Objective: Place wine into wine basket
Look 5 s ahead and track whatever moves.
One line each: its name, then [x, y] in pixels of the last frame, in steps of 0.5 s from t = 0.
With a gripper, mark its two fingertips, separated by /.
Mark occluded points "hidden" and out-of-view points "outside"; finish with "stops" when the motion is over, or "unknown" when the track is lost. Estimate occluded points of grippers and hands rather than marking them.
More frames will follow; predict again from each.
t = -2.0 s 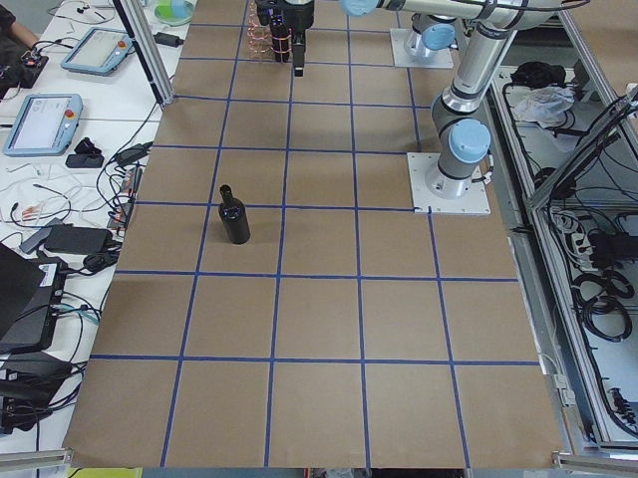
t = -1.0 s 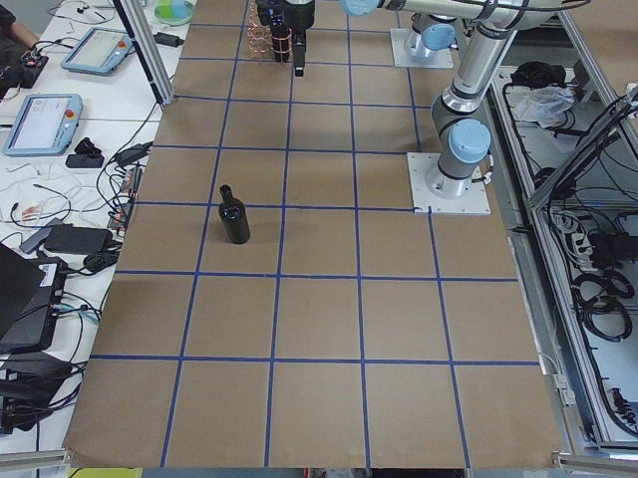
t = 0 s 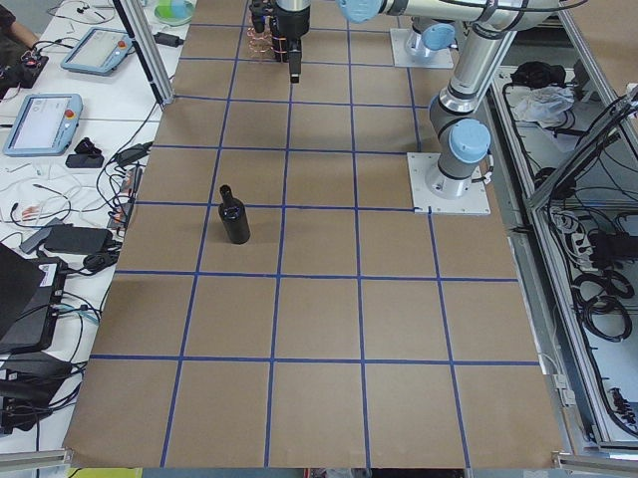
robot's left gripper: [294, 84]/[293, 62] [284, 124]/[285, 99] [261, 156]/[264, 129] [238, 185]/[243, 158] [228, 203]/[234, 176] [223, 210]/[229, 183] [222, 211]/[227, 183] [226, 212]/[230, 186] [228, 213]/[232, 188] [230, 214]/[234, 192] [231, 208]/[232, 199]

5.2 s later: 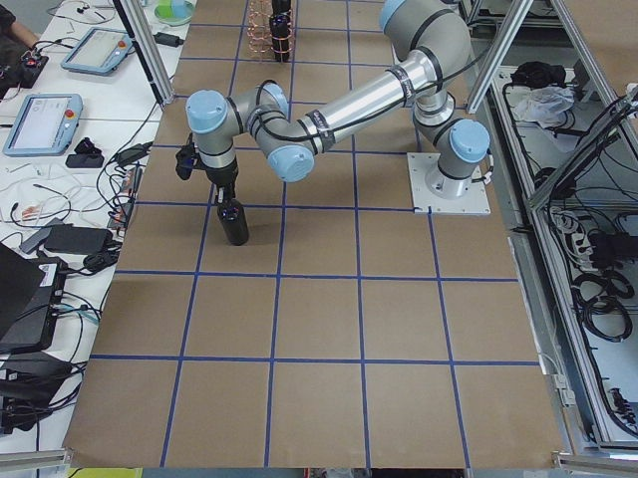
dark wine bottle: [232, 218] [236, 182] [239, 146] [247, 115] [272, 102] [288, 97] [298, 98] [307, 99] [314, 100] stops
robot's left gripper: [230, 207]/[232, 198] [225, 177]/[227, 168] [233, 130]/[233, 122] [249, 95]/[248, 87] [271, 84]/[271, 77] [294, 80]/[294, 74] [303, 82]/[303, 76] [309, 83]/[309, 77] [312, 86]/[312, 80] [312, 85]/[312, 73] [301, 69]/[300, 49]

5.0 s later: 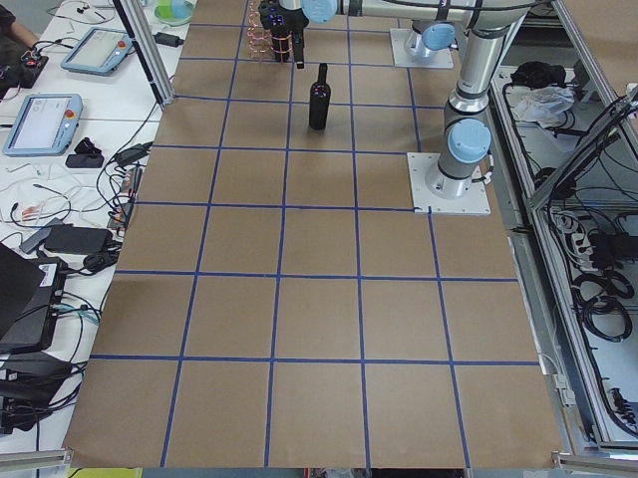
robot's left gripper: [300, 68]/[299, 48] [281, 75]/[279, 54] [279, 81]/[277, 60] [286, 84]/[284, 64] [289, 85]/[286, 64] [289, 85]/[286, 65] [289, 85]/[286, 65] [289, 85]/[287, 65] [293, 87]/[290, 67] [295, 94]/[293, 76] [295, 88]/[292, 69]
robot's right gripper: outside outside outside [315, 25]/[315, 10] [314, 45]/[314, 29] [311, 59]/[312, 44] [314, 72]/[314, 57] [319, 82]/[319, 66] [321, 86]/[321, 70] stops

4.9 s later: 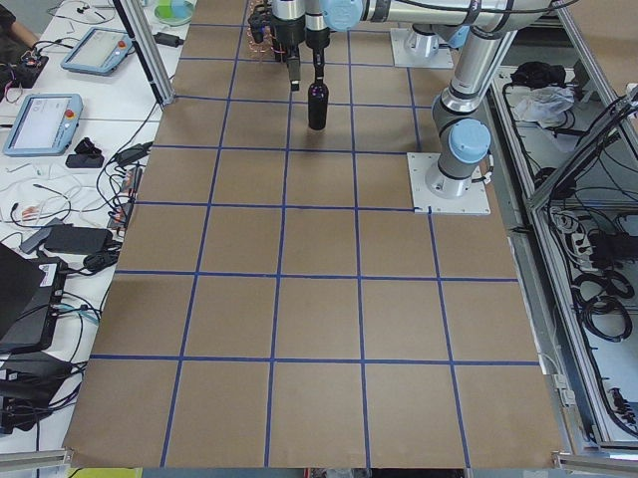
dark wine bottle: [318, 100] [317, 100] [316, 100] [316, 82] [315, 47] [315, 21] hidden hidden hidden hidden hidden
robot's right gripper: [319, 83]/[318, 75] [318, 83]/[317, 73] [316, 82]/[315, 76] [314, 74]/[314, 68] [311, 32]/[310, 27] outside outside outside outside outside outside

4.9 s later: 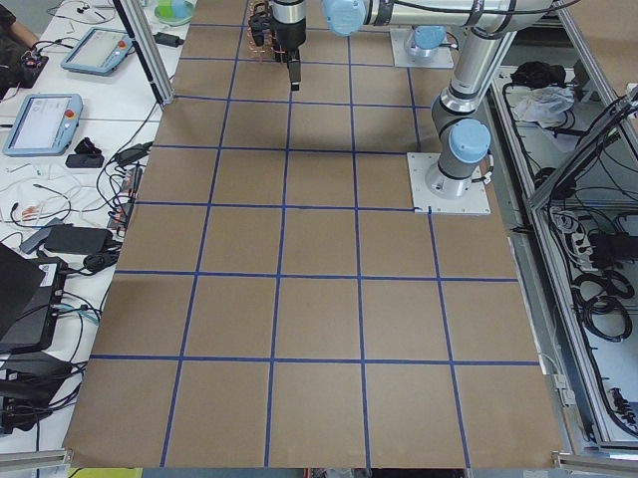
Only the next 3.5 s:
robot's left gripper: [295, 90]/[292, 70] [296, 92]/[293, 72] [296, 88]/[293, 69] [297, 79]/[295, 58] stops

